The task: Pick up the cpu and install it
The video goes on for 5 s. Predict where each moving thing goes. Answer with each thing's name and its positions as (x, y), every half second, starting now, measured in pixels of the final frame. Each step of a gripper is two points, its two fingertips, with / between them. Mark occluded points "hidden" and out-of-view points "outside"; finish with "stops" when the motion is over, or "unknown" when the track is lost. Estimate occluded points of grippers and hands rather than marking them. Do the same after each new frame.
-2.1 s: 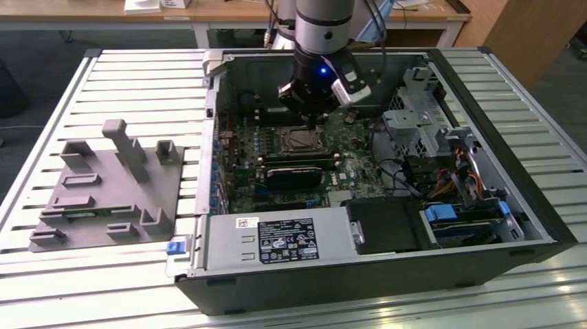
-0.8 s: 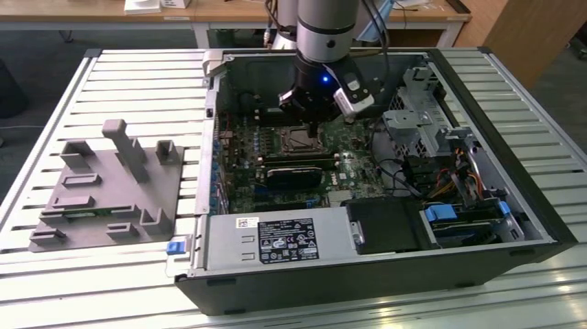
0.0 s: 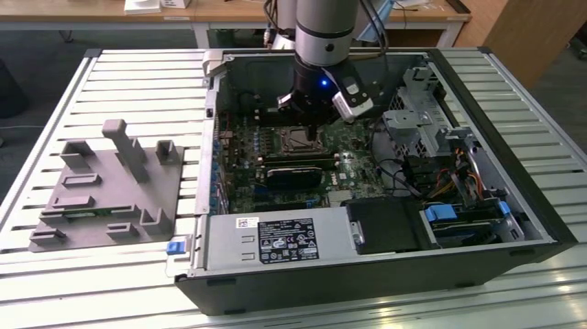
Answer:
metal CPU socket lever: (313, 143) (311, 143) (310, 144) (308, 145) (307, 145) (306, 146) (305, 147) stops
gripper: (311, 140)/(311, 140) (309, 141)/(308, 141) (307, 143)/(307, 143) (304, 144)/(304, 144) (302, 145)/(301, 145) (300, 148)/(300, 148) (300, 150)/(300, 150) (299, 150)/(299, 150) (297, 150)/(297, 150) stops

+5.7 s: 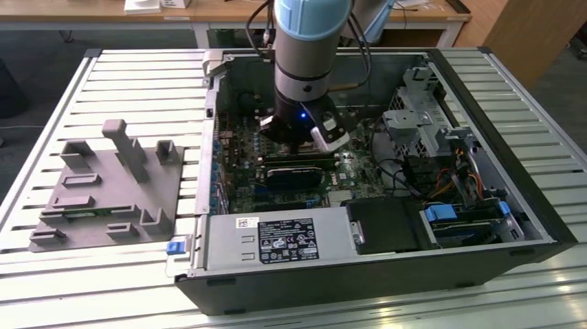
gripper: (294, 153)/(293, 154) (293, 154)/(293, 154) (293, 154)/(292, 154) (291, 154)/(291, 154) (289, 155)/(288, 155) (287, 155)/(287, 155) (286, 154)/(286, 154) stops

